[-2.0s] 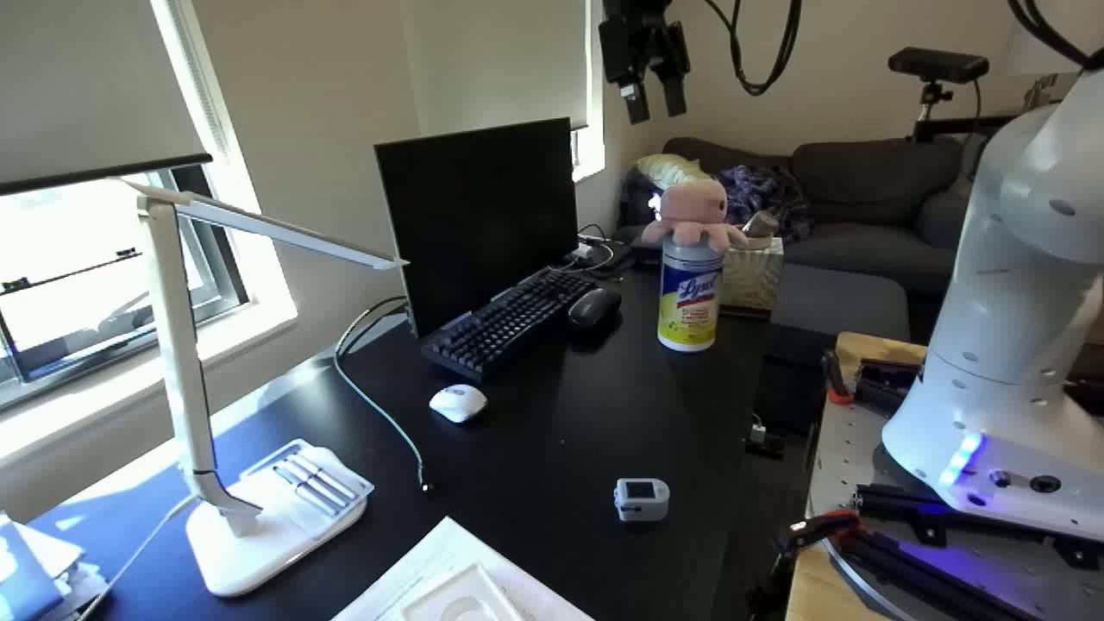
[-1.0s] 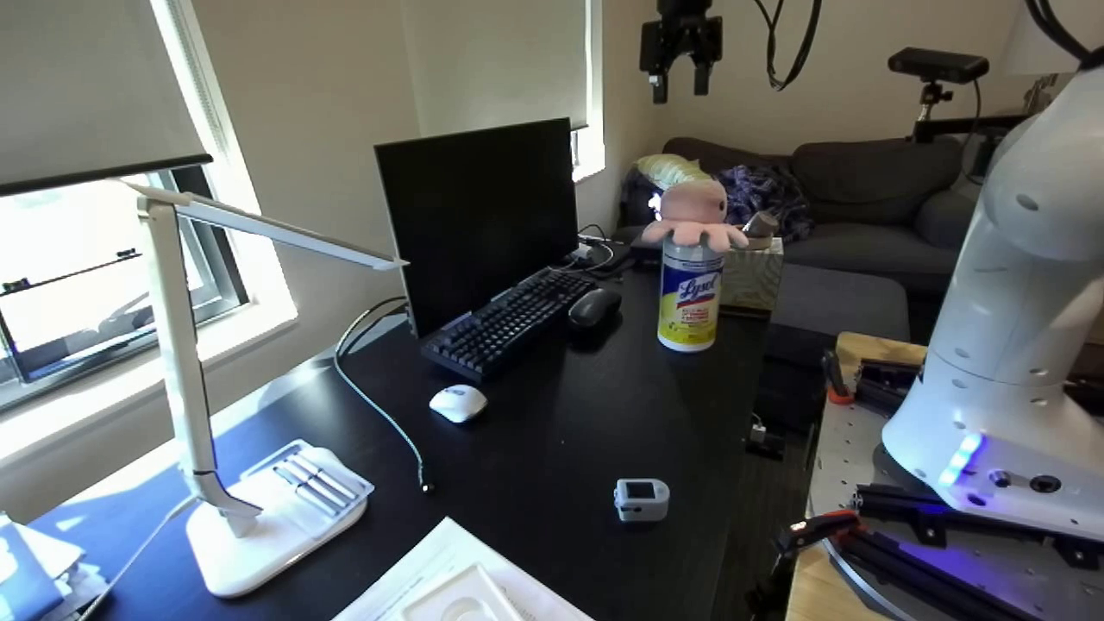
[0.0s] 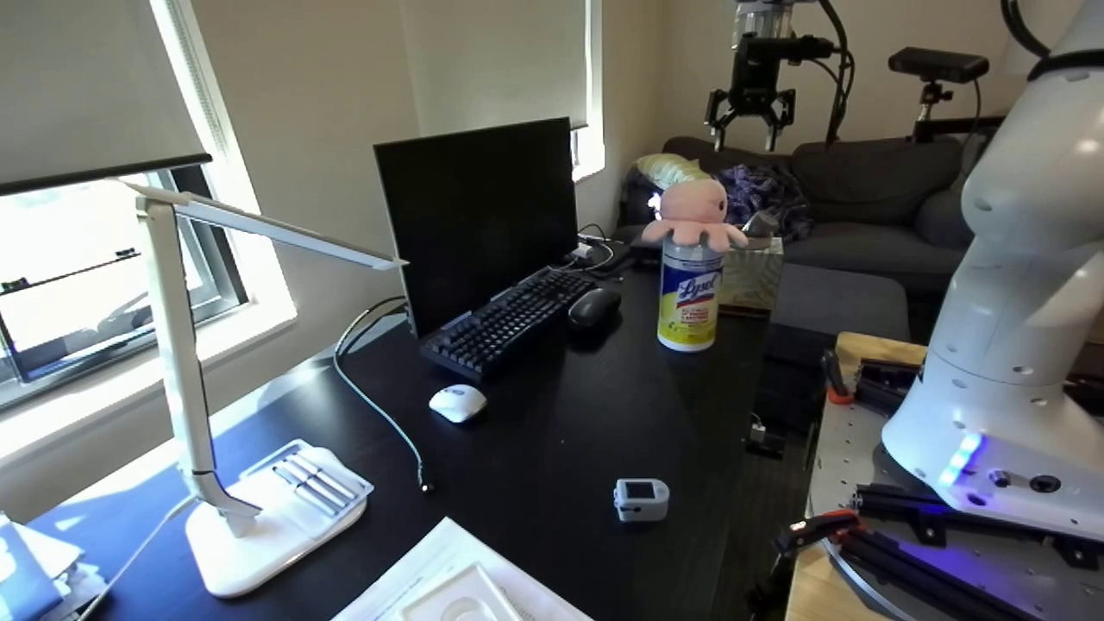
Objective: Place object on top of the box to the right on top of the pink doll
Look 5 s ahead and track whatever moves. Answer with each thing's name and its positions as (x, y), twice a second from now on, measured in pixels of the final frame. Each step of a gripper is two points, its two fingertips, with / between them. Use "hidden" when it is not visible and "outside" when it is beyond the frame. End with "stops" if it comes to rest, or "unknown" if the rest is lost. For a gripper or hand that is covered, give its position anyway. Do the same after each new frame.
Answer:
gripper: (769, 152)/(722, 153) (767, 159)/(720, 158) (758, 177)/(712, 174) (770, 200)/(725, 195) (773, 217)/(731, 209) (773, 226)/(731, 218) (778, 243)/(738, 234) (778, 246)/(742, 238) (780, 245)/(743, 234) (775, 245)/(742, 230) (770, 251)/(744, 240)

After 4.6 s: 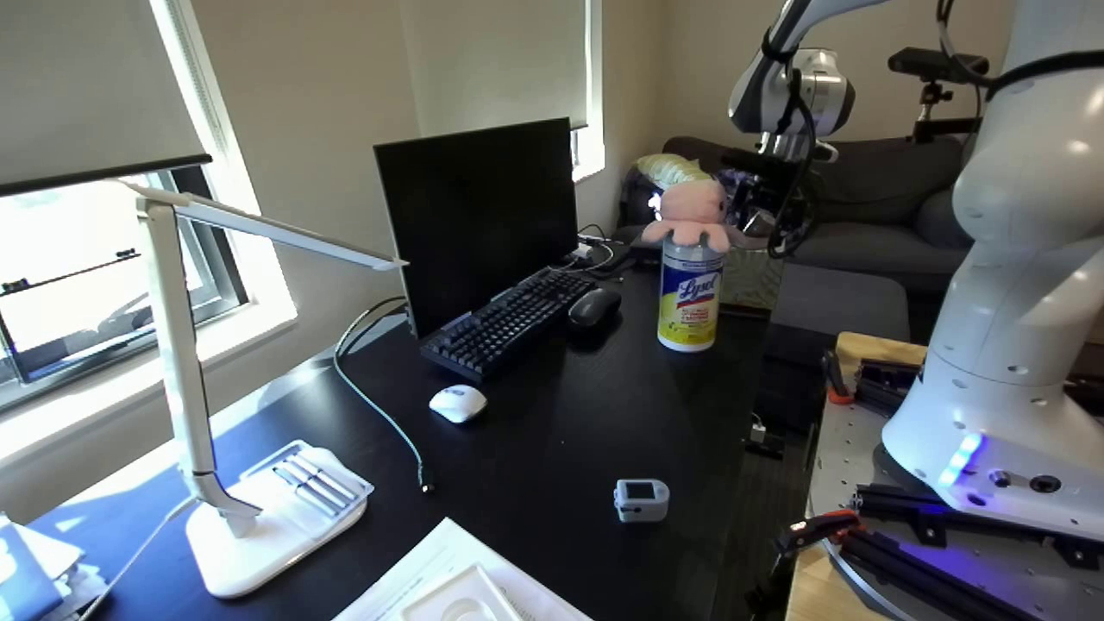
beige tape roll with printed strip: (752, 235) (740, 235) (731, 234) (731, 226) (738, 211) (742, 170) (743, 115) (721, 115) (708, 145) (707, 171) (703, 178)
gripper: (776, 246)/(742, 232) (768, 252)/(745, 242) (755, 250)/(749, 247) (752, 239)/(748, 237) (758, 226)/(754, 224) (779, 172)/(773, 171) (776, 118)/(771, 117) (745, 123)/(740, 123) (730, 154)/(725, 154) (727, 178)/(723, 179) (727, 183)/(720, 184)

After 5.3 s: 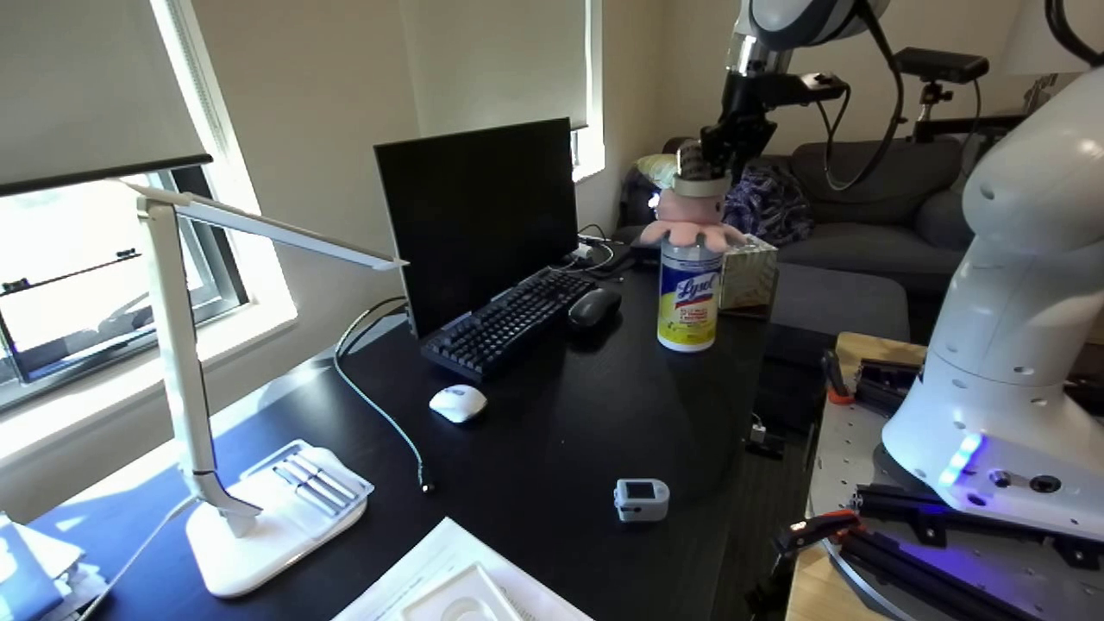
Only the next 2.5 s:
gripper: (734, 182)/(716, 186) (751, 173)/(714, 180) (767, 169)/(725, 175) (776, 154)/(733, 157) (801, 114)/(757, 116) (825, 30)/(779, 32)

